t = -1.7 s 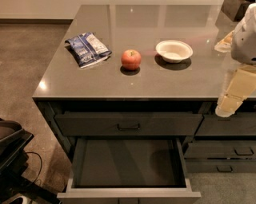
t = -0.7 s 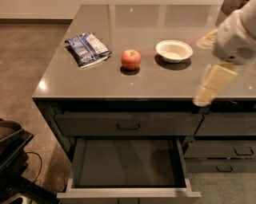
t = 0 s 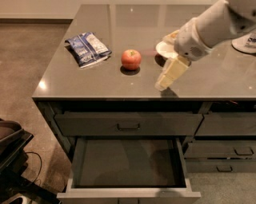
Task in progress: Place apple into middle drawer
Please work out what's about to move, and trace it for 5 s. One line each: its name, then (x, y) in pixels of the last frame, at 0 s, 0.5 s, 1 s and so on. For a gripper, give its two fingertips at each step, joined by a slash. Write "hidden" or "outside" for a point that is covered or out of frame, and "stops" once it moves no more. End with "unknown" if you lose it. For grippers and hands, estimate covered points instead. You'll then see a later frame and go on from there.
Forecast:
robot gripper: (159, 88)/(164, 39) (159, 88)/(163, 39) (155, 80)/(157, 33) (148, 68)/(148, 25) (143, 66)/(144, 26) (138, 70)/(142, 31) (133, 73)/(140, 37) (123, 75)/(131, 41) (122, 73)/(129, 45) (121, 68)/(126, 49) (121, 67)/(125, 50)

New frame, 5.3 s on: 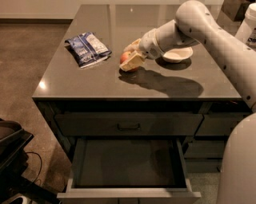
red apple: (130, 61) (133, 63) (139, 72) (148, 85) (156, 98) (157, 105) (160, 126) (158, 147) (159, 147) (156, 152) (149, 159)
robot gripper: (121, 67)/(124, 51) (124, 69)/(128, 51) (129, 77)/(135, 59) (136, 90)/(145, 71) (143, 102)/(154, 82) (143, 109)/(155, 89) (144, 129)/(159, 110) (143, 150)/(158, 133) (145, 149)/(161, 133) (143, 153)/(158, 139) (137, 160)/(150, 148)

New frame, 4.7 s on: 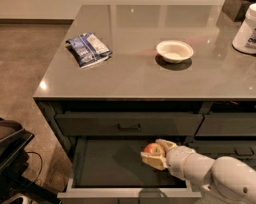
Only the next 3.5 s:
red apple: (154, 154) (146, 162) (140, 166) (136, 168) (135, 168) (134, 169) (134, 168) (135, 173)
robot gripper: (142, 155)/(156, 141) (135, 163)/(147, 151) (130, 166)/(141, 155) (127, 168)/(138, 157) (125, 169)/(136, 158) (124, 169)/(135, 159) (124, 169)/(136, 158) (122, 172)/(143, 156)

